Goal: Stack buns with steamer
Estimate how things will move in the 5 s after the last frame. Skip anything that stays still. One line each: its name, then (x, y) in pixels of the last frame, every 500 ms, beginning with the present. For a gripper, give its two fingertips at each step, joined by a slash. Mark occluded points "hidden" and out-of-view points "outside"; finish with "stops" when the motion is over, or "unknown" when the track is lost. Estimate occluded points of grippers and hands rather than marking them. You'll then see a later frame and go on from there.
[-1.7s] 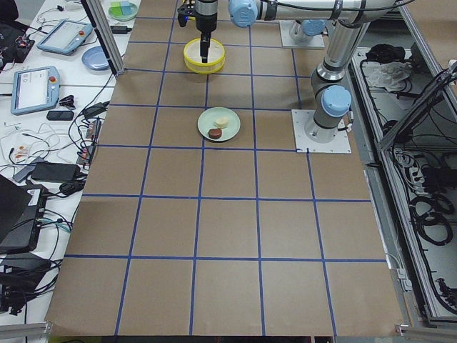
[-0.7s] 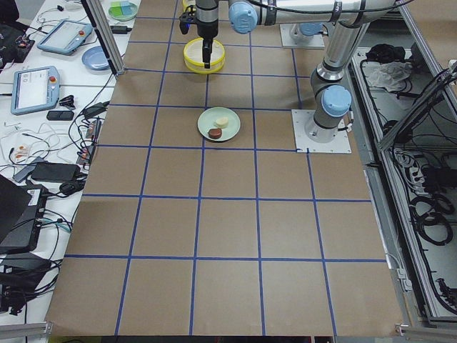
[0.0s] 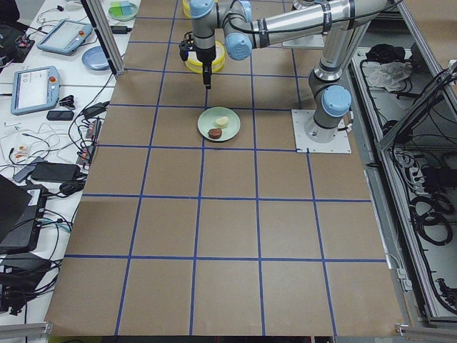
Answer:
pale yellow bun: (222, 122) (222, 122) (222, 122) (222, 122) (222, 122) (218, 117) (213, 111) (204, 86) hidden hidden hidden
robot's left gripper: (209, 89)/(209, 75) (214, 107)/(213, 93) (218, 118)/(214, 104) (221, 122)/(217, 110) (225, 125)/(220, 113) (226, 126)/(222, 117) (220, 119)/(219, 118) (206, 86)/(205, 85) (199, 59)/(198, 58) (203, 52)/(203, 51) (206, 55)/(205, 52)

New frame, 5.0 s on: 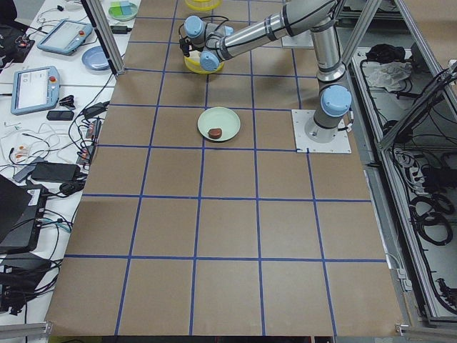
brown bun: (215, 133) (215, 133) (215, 133) (215, 133) (215, 133) (215, 133) (215, 133) (215, 133) (210, 123) (205, 114) hidden
yellow steamer tier: (202, 1) (201, 1) (201, 1) (200, 1) (202, 18) (202, 28) (202, 35) (201, 42) stops
robot's left gripper: (206, 55)/(205, 51) (208, 59)/(203, 45) (209, 58)/(202, 43) (201, 60)/(196, 45) (196, 88)/(194, 74) (205, 114)/(205, 100) (216, 132)/(215, 118) (218, 137)/(217, 123) (218, 136)/(217, 128) (211, 124)/(211, 122) (202, 89)/(201, 86)
robot's right gripper: outside outside outside outside (206, 8)/(207, 7) (207, 24)/(208, 23) (209, 31)/(210, 30) stops

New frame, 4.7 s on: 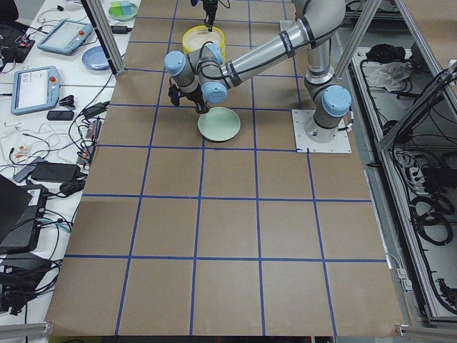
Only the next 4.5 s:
brown bun: (203, 109) hidden hidden hidden hidden hidden (204, 51) stops
robot's left gripper: (206, 111)/(205, 109) (201, 71)/(200, 69) (201, 45)/(200, 44) (206, 37)/(205, 36) (206, 44)/(200, 31) (206, 44)/(197, 28) (199, 47)/(192, 30) (194, 58)/(191, 42) (199, 70)/(199, 55) (207, 69)/(207, 55)
robot's right gripper: (211, 32)/(211, 31) (209, 33)/(211, 28) (201, 12)/(207, 3) outside outside outside outside stops

